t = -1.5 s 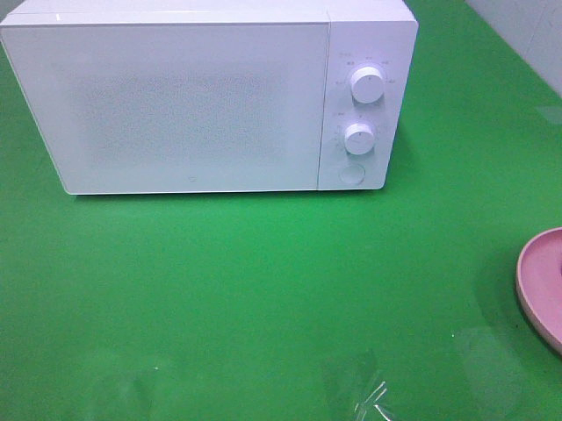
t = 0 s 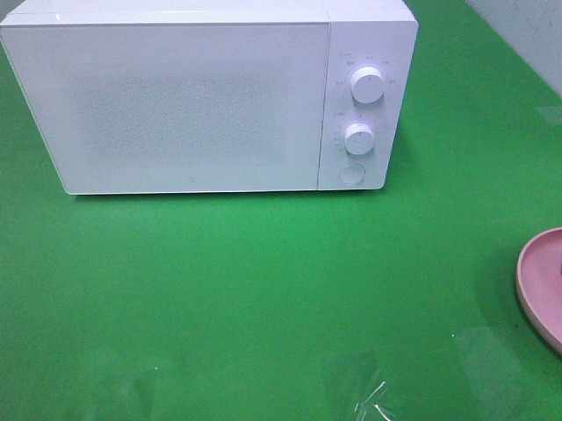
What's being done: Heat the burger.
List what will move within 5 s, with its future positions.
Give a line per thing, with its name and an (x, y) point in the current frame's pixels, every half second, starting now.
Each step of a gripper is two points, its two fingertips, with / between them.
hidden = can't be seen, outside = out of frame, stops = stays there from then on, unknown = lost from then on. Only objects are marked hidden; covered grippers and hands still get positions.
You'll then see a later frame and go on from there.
black robot gripper: outside outside (546, 107)/(551, 105) (533, 107)/(541, 103) (472, 133)/(480, 132) (422, 168)/(430, 167) (382, 181)/(389, 180) (398, 189)/(402, 186) (408, 200)/(410, 195) (405, 217)/(406, 211) (377, 209)/(378, 203)

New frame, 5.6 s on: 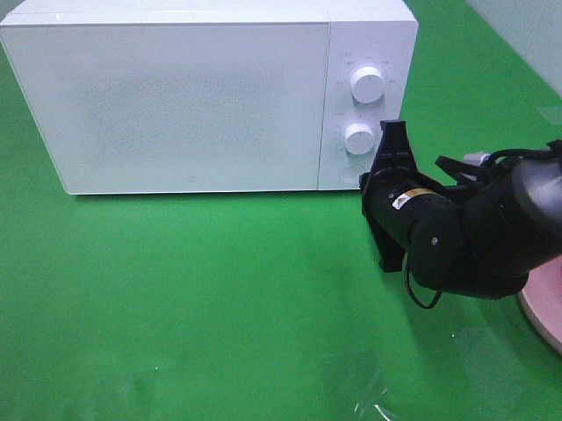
white microwave door: (178, 108) (178, 108) (178, 108) (178, 108) (174, 120) (156, 145) (124, 177) (104, 191) stops
black robot gripper: (363, 183)/(364, 178) (355, 179)/(356, 174) (352, 177)/(353, 172) (349, 175)/(350, 170) (346, 175)/(347, 170) (345, 175)/(346, 170) (351, 179)/(352, 173) (360, 190)/(361, 185) (353, 220)/(357, 215) (362, 265)/(373, 253) (401, 280)/(426, 264)

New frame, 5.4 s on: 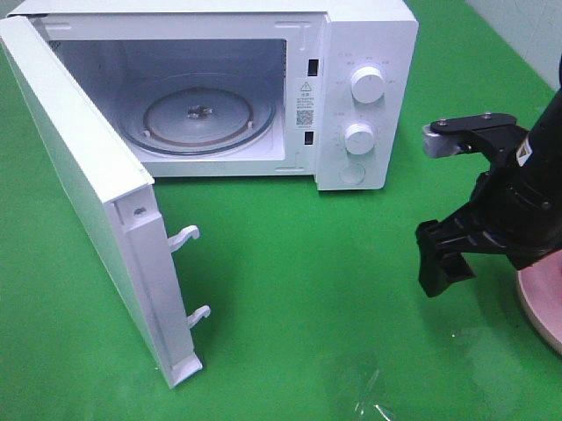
pink plate: (560, 294) (560, 294) (560, 294) (560, 294) (560, 294) (560, 294) (560, 294) (560, 293) (560, 292) (560, 274) (559, 265)
black robot gripper: (430, 292)/(465, 272) (497, 290)/(533, 267) (494, 304)/(532, 277) (486, 326)/(532, 295) (497, 330)/(540, 300) (520, 323)/(541, 303) (531, 323)/(545, 308) (544, 326)/(554, 312) (540, 323)/(552, 310) (544, 308)/(555, 296) (536, 303)/(545, 291)

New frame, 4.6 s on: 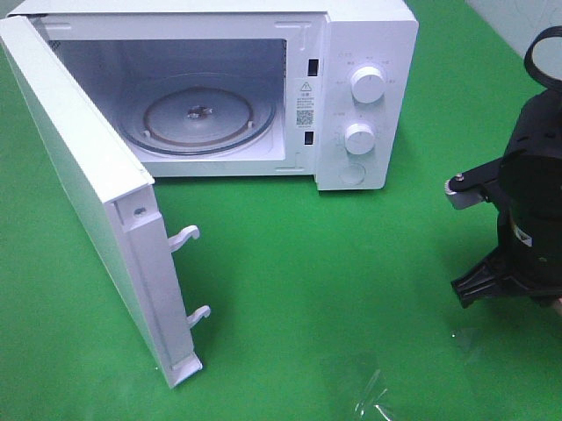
pink plate: (560, 268) (558, 265) (554, 262) (511, 257) (448, 256) (379, 258) (341, 253) (326, 237) (307, 221) (287, 213) (271, 205)
burger: hidden hidden (542, 226) (502, 219) (421, 212) (345, 221) (302, 223) (286, 211) (269, 196) (252, 189) (235, 182)
black robot gripper: (545, 303)/(557, 291) (533, 303)/(541, 290) (521, 303)/(525, 290) (493, 303)/(496, 288) (455, 303)/(457, 289) (406, 305)/(407, 289) (379, 294)/(380, 278) (371, 274)/(372, 259) (357, 253)/(358, 239) (341, 243)/(342, 229) (323, 233)/(323, 220)

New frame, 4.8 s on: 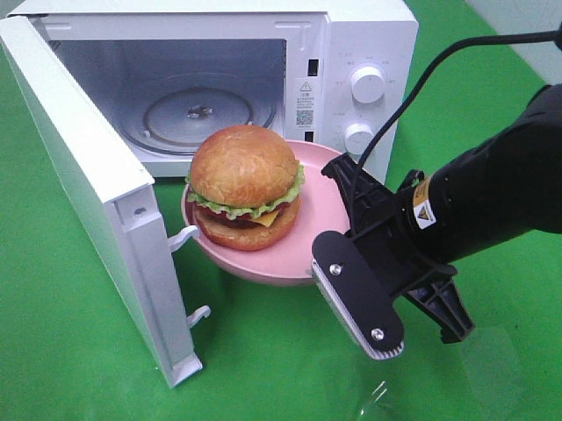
pink plate: (278, 211) (259, 196) (239, 181) (219, 164) (204, 145) (199, 133) (198, 122) (205, 111) (199, 113) (195, 112) (193, 111)
burger: (244, 188) (222, 173) (199, 158) (177, 143) (166, 122) (168, 110) (170, 100) (180, 87) (173, 89) stops
black robot gripper: (333, 240)/(334, 226) (307, 223)/(308, 209) (281, 205)/(282, 192) (255, 187)/(255, 175) (235, 166)/(235, 155) (223, 153)/(223, 142) (215, 143)/(215, 133) (218, 132)/(218, 122) (214, 134)/(214, 123) (209, 137)/(209, 117) (213, 148)/(212, 107)

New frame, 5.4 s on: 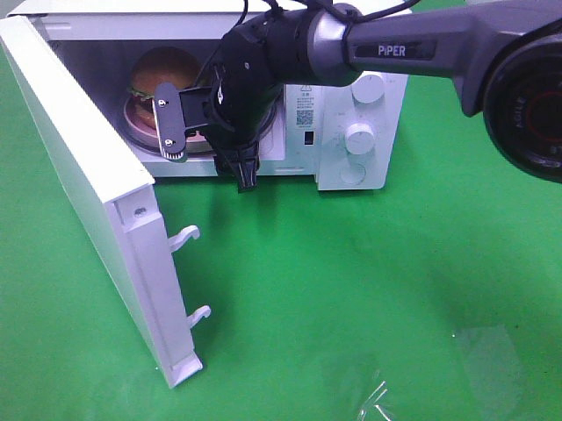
black robot gripper: (222, 163)/(221, 98) (243, 177)/(239, 91) (263, 184)/(263, 91) (286, 158)/(309, 144) (338, 144)/(378, 182) (444, 217)/(480, 244) (529, 276)/(560, 294) outside outside outside outside

